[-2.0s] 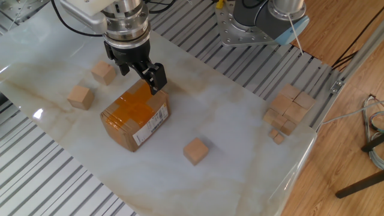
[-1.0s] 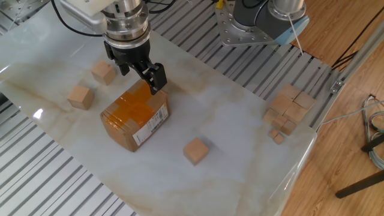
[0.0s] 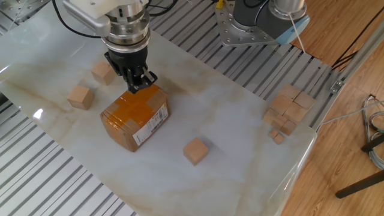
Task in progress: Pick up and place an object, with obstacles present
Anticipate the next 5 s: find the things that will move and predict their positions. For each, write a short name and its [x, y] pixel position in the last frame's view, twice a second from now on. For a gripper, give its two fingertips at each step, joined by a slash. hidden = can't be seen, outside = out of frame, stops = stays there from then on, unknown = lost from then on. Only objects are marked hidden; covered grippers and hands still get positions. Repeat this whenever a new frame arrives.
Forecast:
gripper: [135, 89]/[132, 87] [134, 88]/[131, 86] [134, 86]/[126, 82] [130, 85]/[125, 81] [120, 70]/[112, 64] [118, 65]/[104, 57] [111, 62]/[94, 53] [112, 63]/[95, 53] [105, 57]/[88, 48] [106, 55]/[90, 47] [100, 62]/[85, 53]

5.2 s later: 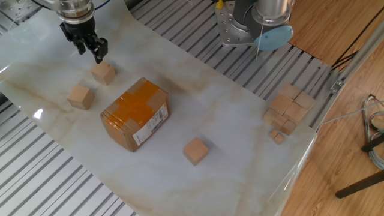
wooden cube: [104, 73] [104, 73] [104, 73] [104, 73] [103, 73] [103, 70] [107, 62] [108, 55] [112, 54] [123, 57] [136, 80]
gripper: [99, 62]/[84, 54] [105, 69]/[91, 61] [107, 73]/[93, 65] [108, 74]/[93, 66] [108, 75]/[94, 68] [101, 73]/[100, 72] [107, 61]/[106, 61] [106, 55]/[106, 55] [112, 52]/[111, 52] [121, 52]/[120, 52] [135, 77]/[135, 77]

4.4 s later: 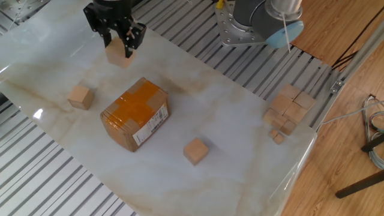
wooden cube: [121, 53] [133, 75] [146, 98] [155, 115] [164, 132] [171, 149] [172, 161] [172, 172] [169, 181] stops
gripper: [119, 51]/[119, 50] [131, 70]/[130, 70] [144, 88]/[144, 88] [155, 116]/[155, 115] [167, 132]/[167, 132] [170, 146]/[169, 145] [171, 159]/[170, 159] [171, 170]/[171, 170] [174, 185]/[161, 173] [175, 188]/[158, 174] [175, 189]/[157, 175]

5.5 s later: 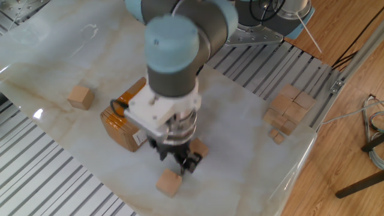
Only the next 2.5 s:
gripper: [181, 173]/[164, 161] [169, 157]/[169, 157] [168, 149]/[167, 149] [175, 144]/[175, 144] [173, 142]/[173, 142] [179, 131]/[178, 130]

